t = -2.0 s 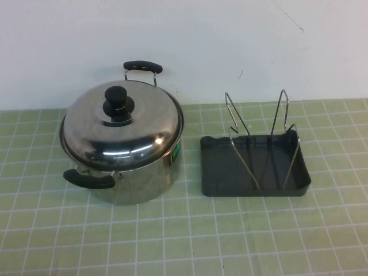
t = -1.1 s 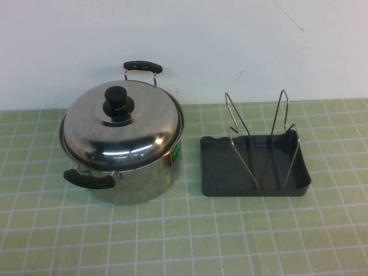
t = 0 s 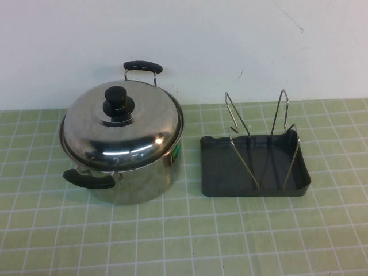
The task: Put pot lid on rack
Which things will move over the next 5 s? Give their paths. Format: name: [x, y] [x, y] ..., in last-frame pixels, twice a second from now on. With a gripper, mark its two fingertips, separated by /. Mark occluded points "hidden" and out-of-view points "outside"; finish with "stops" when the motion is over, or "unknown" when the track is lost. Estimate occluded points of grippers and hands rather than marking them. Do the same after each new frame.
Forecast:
steel pot lid with black knob: [121, 124] [121, 124] [121, 124] [121, 124] [121, 124] [121, 124] [121, 124] [123, 121] [127, 114] [162, 33] [290, 72]
robot's left gripper: outside outside outside outside outside outside [77, 74]/[106, 82] [112, 89]/[141, 99] [121, 74]/[136, 79] outside outside

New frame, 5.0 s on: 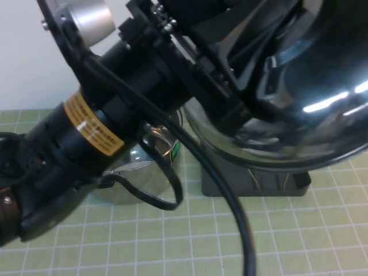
steel pot lid with black knob: [290, 72] [326, 100] [356, 120] [346, 94] [295, 75] [253, 98] [257, 115] [261, 122] stops
robot's left gripper: outside [333, 0]/[366, 13] [364, 26]/outside [313, 11]/outside [157, 34]/[168, 38] [110, 101]/[111, 101] [114, 109]/[114, 109] [126, 142]/[126, 142] [91, 134]/[91, 134] outside outside
robot's right gripper: outside outside outside outside [251, 83]/[258, 80] [251, 101]/[257, 99] [242, 130]/[247, 128] [238, 133]/[256, 125] [299, 53]/[325, 39] [333, 118]/[333, 118] outside

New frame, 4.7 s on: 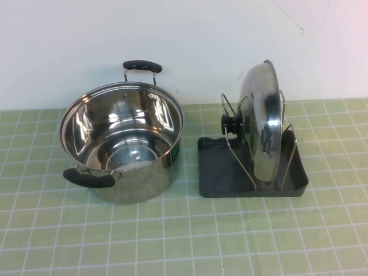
robot's left gripper: outside outside [27, 258]/[27, 258] [29, 266]/[30, 266] [10, 258]/[10, 258] outside outside stops

